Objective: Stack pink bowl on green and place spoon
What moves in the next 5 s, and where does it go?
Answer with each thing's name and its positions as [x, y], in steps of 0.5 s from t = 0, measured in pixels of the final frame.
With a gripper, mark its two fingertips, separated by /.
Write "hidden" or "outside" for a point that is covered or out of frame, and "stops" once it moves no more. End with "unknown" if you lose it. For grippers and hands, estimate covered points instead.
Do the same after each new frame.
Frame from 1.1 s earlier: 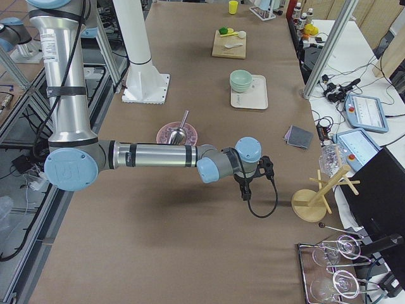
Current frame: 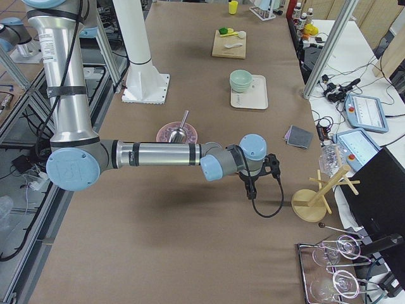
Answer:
small pink bowl: hidden hidden hidden [240, 165] hidden hidden hidden [246, 66] [244, 69] [242, 72] [241, 73]
right gripper: [249, 199]/[254, 198] [246, 197]/[251, 196] [245, 189]/[248, 187] [245, 180]/[247, 176] [248, 168]/[250, 164] [248, 145]/[250, 141] [244, 107]/[246, 103] [241, 75]/[242, 71] [240, 77]/[241, 73] [238, 79]/[240, 76] [238, 84]/[239, 80]
left gripper: outside outside outside [235, 10]/[232, 7] [235, 20]/[232, 17] [236, 29]/[232, 26] [238, 37]/[234, 34] [239, 44]/[236, 41] [241, 44]/[238, 41] [243, 44]/[240, 42] [246, 46]/[244, 44]

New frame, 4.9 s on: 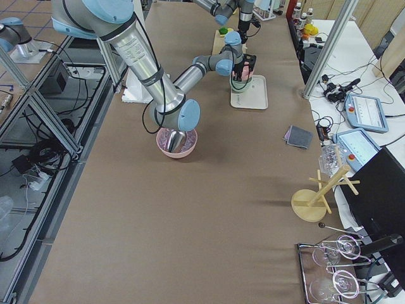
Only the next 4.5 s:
right gripper: [237, 81]/[239, 77] [240, 92]/[242, 88] [245, 105]/[246, 100] [252, 120]/[254, 116] [260, 136]/[262, 132] [271, 179]/[275, 176] [273, 201]/[278, 199] [268, 209]/[273, 206] [263, 209]/[267, 207] [258, 208]/[263, 206]
left gripper: [244, 44]/[242, 42] [250, 52]/[248, 50] [255, 55]/[252, 52] [254, 44]/[250, 41] [253, 32]/[247, 29] [247, 17]/[244, 14] [242, 10]/[240, 7] [236, 8]/[234, 5] stops

